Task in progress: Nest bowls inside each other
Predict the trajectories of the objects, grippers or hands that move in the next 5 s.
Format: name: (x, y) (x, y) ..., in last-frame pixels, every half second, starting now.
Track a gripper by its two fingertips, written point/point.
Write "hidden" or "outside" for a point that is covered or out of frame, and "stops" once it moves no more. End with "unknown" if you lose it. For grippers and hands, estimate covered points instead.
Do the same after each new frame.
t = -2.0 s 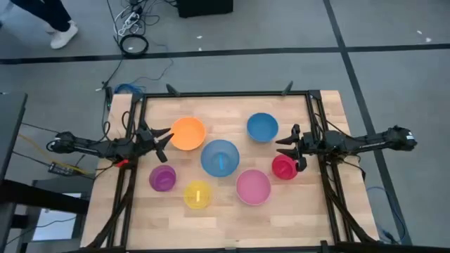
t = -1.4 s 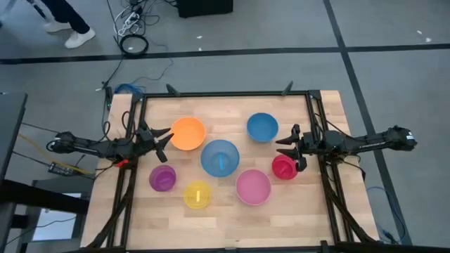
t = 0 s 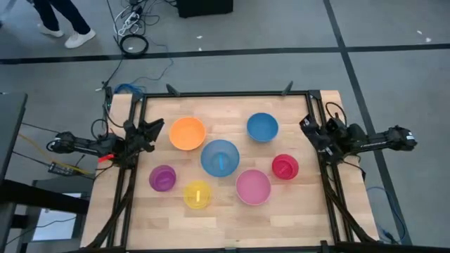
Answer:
orange bowl: (187, 134) (187, 134) (187, 134) (187, 134) (187, 134) (188, 134) (189, 134) (188, 133) (195, 133) (219, 138) (219, 158)
robot's left gripper: (163, 120)/(163, 123) (166, 126)/(165, 130) (167, 128)/(167, 131) (174, 124)/(177, 129) (175, 130)/(177, 136) (179, 139)/(179, 145) (182, 146)/(181, 151) (185, 148)/(184, 153) (190, 145)/(190, 146) (217, 155)/(217, 155) (215, 166)/(215, 171)
robot's right gripper: (306, 133)/(301, 127) (285, 132)/(283, 127) (278, 129)/(278, 125) (259, 126)/(261, 121) (238, 133)/(242, 128) (237, 138)/(240, 133) (239, 142)/(242, 136) (246, 148)/(249, 143) (248, 153)/(251, 147) (263, 141)/(268, 137) (269, 141)/(274, 137)

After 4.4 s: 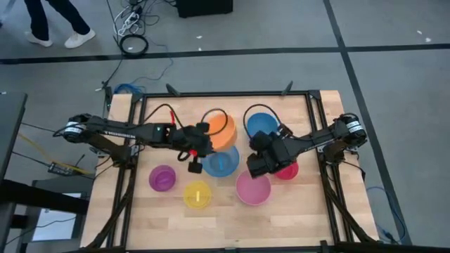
orange bowl: (219, 133) (219, 157) stops
pink bowl: (253, 187) (253, 187) (253, 187) (253, 187) (253, 187) (253, 187) (245, 180) (228, 162) (220, 157) stops
robot's left gripper: (216, 151)/(216, 151) (215, 167)/(215, 170) (223, 159)/(222, 165) (201, 148)/(200, 154) (197, 148)/(197, 154) (197, 148)/(197, 154) (198, 147)/(197, 153) (201, 143)/(201, 149) (186, 135)/(187, 141) (174, 136)/(175, 143) (175, 137)/(175, 144)
robot's right gripper: (263, 142)/(267, 137) (269, 141)/(274, 137) (269, 129)/(274, 125) (264, 143)/(268, 139) (260, 169)/(263, 165) (260, 178)/(263, 174) (259, 173)/(259, 173) (234, 147)/(234, 147) (228, 144)/(230, 141) (248, 133)/(252, 128) (253, 141)/(257, 137)

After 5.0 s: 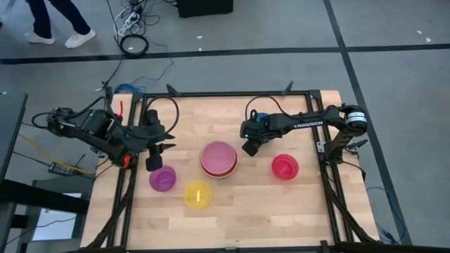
medium blue bowl: (262, 127) (264, 129) (229, 145) (221, 153) (217, 158) stops
small red bowl: (285, 167) (285, 167) (285, 167) (285, 167) (285, 167) (285, 167) (285, 167) (286, 165) (290, 162) (267, 151) (233, 146)
robot's left gripper: (175, 137)/(175, 144) (175, 135)/(176, 142) (175, 133)/(176, 140) (170, 134)/(171, 140) (166, 136)/(168, 142) (168, 137)/(170, 143) (168, 138)/(170, 145) (162, 148)/(164, 154) (164, 162)/(164, 168) (162, 172)/(163, 178) (158, 181)/(159, 187)
robot's right gripper: (253, 141)/(257, 137) (254, 141)/(254, 141) (221, 163)/(221, 163) (217, 173)/(218, 168) (227, 166)/(229, 159) (226, 169)/(228, 164) (269, 171)/(272, 167) (277, 186)/(281, 180) (280, 179)/(284, 174) (266, 161)/(266, 161) (222, 156)/(222, 156)

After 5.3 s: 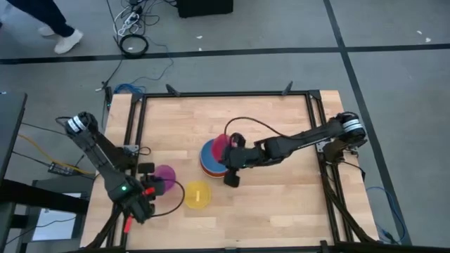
small red bowl: (225, 148) (220, 153) (217, 156) stops
small purple bowl: (162, 178) (162, 178) (160, 183) (160, 186) (160, 182) (178, 168) (209, 153) (217, 154) stops
robot's left gripper: (158, 183)/(158, 189) (158, 185)/(159, 190) (161, 183)/(162, 189) (159, 193)/(159, 199) (156, 198)/(156, 203) (179, 178)/(179, 178) (208, 161)/(208, 162) (211, 163)/(211, 167) (188, 164)/(188, 168) (176, 198)/(176, 202) (187, 204)/(186, 207)
robot's right gripper: (220, 162)/(220, 162) (219, 166)/(220, 160) (220, 162)/(223, 155) (220, 161)/(223, 154) (220, 161)/(223, 154) (231, 153)/(234, 147) (251, 146)/(256, 140) (253, 146)/(258, 140) (243, 169)/(246, 163) (236, 169)/(239, 163) (245, 161)/(248, 155)

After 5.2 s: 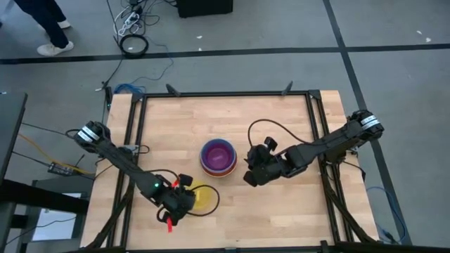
small yellow bowl: (198, 195) (197, 193) (199, 187) (211, 158) (215, 153) (216, 154) stops
robot's left gripper: (190, 201)/(188, 204) (189, 204)/(187, 208) (191, 197)/(191, 197) (209, 170)/(209, 170) (214, 167)/(214, 169) (218, 165)/(218, 169) (224, 159)/(225, 163) (215, 164)/(216, 167) (215, 149)/(215, 154) (188, 104)/(190, 110) (171, 112)/(173, 117)
robot's right gripper: (245, 160)/(248, 154) (245, 160)/(248, 155) (245, 160)/(248, 155) (245, 158)/(249, 153) (246, 158)/(249, 153) (246, 158)/(249, 153) (246, 158)/(249, 153) (246, 158)/(249, 153) (245, 158)/(248, 153) (228, 156)/(227, 148) (275, 131)/(273, 124)

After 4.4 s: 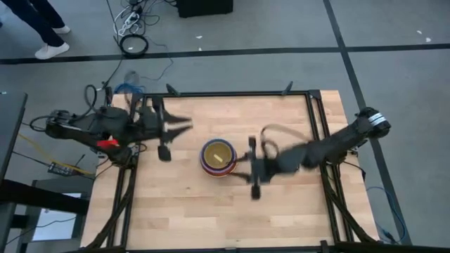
robot's left gripper: (191, 119)/(192, 124) (171, 106)/(172, 111) (176, 129)/(176, 133) (180, 140)/(180, 144) (176, 134)/(176, 137) (154, 114)/(155, 117) (147, 115)/(148, 117) (168, 131)/(169, 133) (172, 134)/(173, 136) stops
robot's right gripper: (226, 171)/(226, 163) (273, 125)/(271, 117) (276, 142)/(275, 136) (275, 150)/(273, 144) (273, 151)/(272, 145) (293, 136)/(292, 130) (299, 131)/(298, 125) (285, 144)/(284, 139) (281, 146)/(281, 141) stops

